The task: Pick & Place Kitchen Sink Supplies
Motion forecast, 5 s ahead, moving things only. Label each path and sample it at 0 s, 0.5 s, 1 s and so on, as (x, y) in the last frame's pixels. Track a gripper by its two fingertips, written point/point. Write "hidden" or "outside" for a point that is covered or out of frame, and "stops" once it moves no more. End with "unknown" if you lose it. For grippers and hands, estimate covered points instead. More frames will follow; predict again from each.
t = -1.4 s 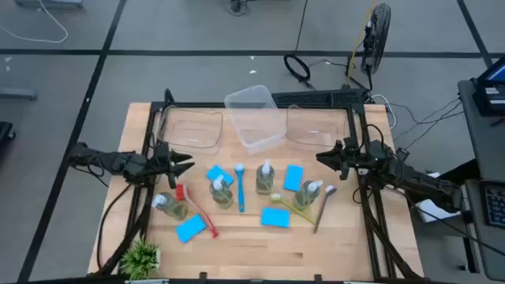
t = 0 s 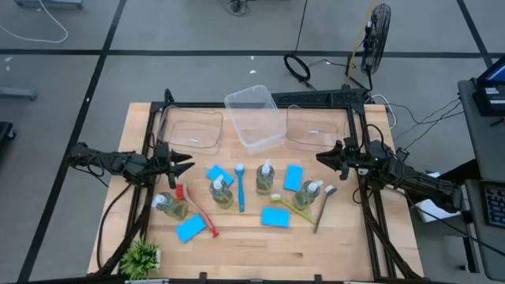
robot's right gripper: (317, 159)/(317, 156) (317, 158)/(317, 156) (321, 149)/(320, 147) (331, 151)/(329, 147) (342, 166)/(341, 162) (333, 177)/(331, 172) (330, 180)/(324, 168) (322, 186)/(314, 173) (316, 191)/(307, 178) (310, 196)/(301, 182) (307, 194)/(301, 184)

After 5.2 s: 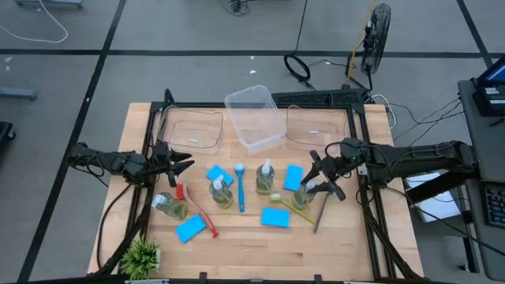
clear soap pump bottle: (305, 195) (304, 194) (303, 193) (303, 191) (305, 187) (304, 181) (300, 171) (298, 158) (295, 141) (287, 126) (280, 117)
robot's left gripper: (192, 156)/(194, 162) (192, 156)/(194, 162) (192, 153)/(193, 159) (189, 148)/(189, 153) (183, 141)/(181, 146) (176, 134)/(173, 137) (175, 130)/(173, 134) (183, 124)/(183, 129) (199, 119)/(202, 126) (227, 116)/(231, 123) (254, 109)/(259, 120)
robot's right gripper: (306, 192)/(301, 185) (304, 189)/(302, 184) (304, 182)/(301, 177) (311, 176)/(307, 171) (317, 172)/(313, 167) (314, 165)/(311, 159) (313, 152)/(312, 146) (307, 140)/(306, 134) (299, 125)/(300, 119) (284, 115)/(285, 108) (279, 102)/(281, 96)

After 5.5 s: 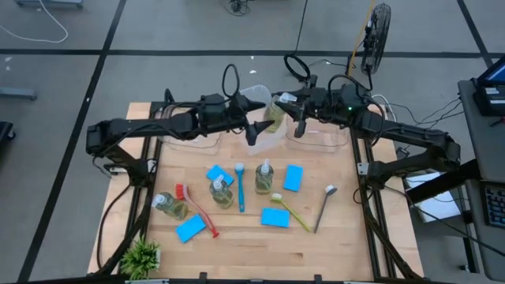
clear soap pump bottle: (276, 113) (272, 109) (267, 106) (263, 103) (248, 81) (257, 84) (259, 92) (259, 95) (257, 97) stops
robot's left gripper: (267, 105)/(274, 121) (275, 105)/(282, 123) (277, 107)/(280, 117) (264, 90)/(272, 100) (244, 67)/(255, 72) (256, 72)/(266, 77) (258, 78)/(268, 82) (259, 84)/(269, 88) (256, 87)/(265, 91) stops
robot's right gripper: (275, 100)/(277, 94) (270, 104)/(271, 98) (270, 106)/(271, 100) (271, 102)/(274, 94) (272, 113)/(275, 106) (273, 117)/(276, 109) stops

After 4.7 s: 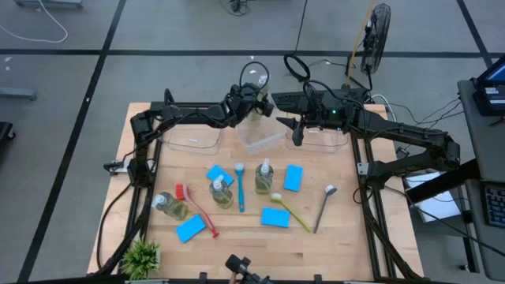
robot's left gripper: (256, 87)/(267, 93) (256, 86)/(268, 93) (257, 85)/(269, 93) (255, 82)/(269, 91) (254, 72)/(271, 84) (245, 59)/(263, 73) (229, 87)/(244, 104) (211, 103)/(225, 116) stops
robot's right gripper: (277, 118)/(279, 110) (277, 118)/(279, 110) (276, 118)/(279, 110) (276, 118)/(279, 110) (276, 118)/(279, 110) (276, 118)/(279, 110) (279, 139)/(279, 131) (282, 171)/(279, 161) (273, 174)/(270, 159) (264, 174)/(263, 159) (261, 176)/(259, 162)

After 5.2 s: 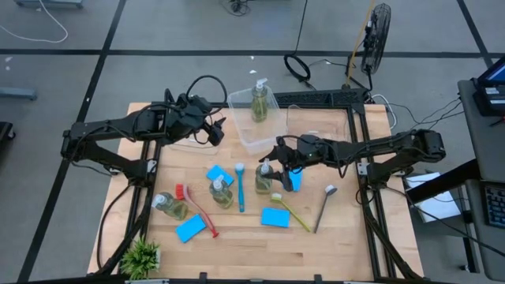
clear soap pump bottle: (264, 177) (264, 177) (267, 160) (269, 153) (271, 153) (272, 152) (271, 155) (269, 158) (268, 158) (264, 135) (260, 114)
robot's left gripper: (212, 104)/(225, 117) (214, 106)/(227, 120) (228, 116)/(236, 131) (254, 133)/(258, 149) (266, 141)/(269, 158) (272, 144)/(276, 160) (275, 145)/(277, 161) (277, 150)/(278, 163) (277, 153)/(278, 163) (273, 138)/(276, 147) (255, 82)/(264, 88)
robot's right gripper: (260, 175)/(259, 163) (261, 171)/(260, 166) (267, 153)/(267, 147) (278, 141)/(278, 135) (277, 142)/(277, 136) (277, 143)/(277, 137) (274, 145)/(274, 139) (272, 144)/(272, 138) (272, 144)/(272, 138) (276, 152)/(276, 140) (289, 154)/(289, 143)

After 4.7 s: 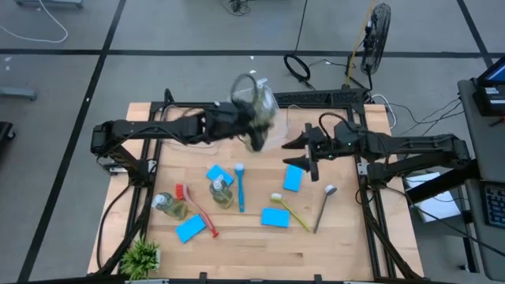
clear soap pump bottle: (261, 121) (259, 109) (256, 98) (250, 92) (248, 93) (248, 96) (248, 98) (248, 105) (248, 111) stops
robot's left gripper: (267, 114)/(272, 122) (252, 80)/(261, 85) (256, 83)/(265, 89) (248, 81)/(257, 85) (247, 81)/(257, 85) (245, 83)/(257, 88) (244, 85)/(255, 90) (243, 86)/(256, 91) (242, 84)/(257, 91) (239, 77)/(255, 86) (257, 109)/(267, 119)

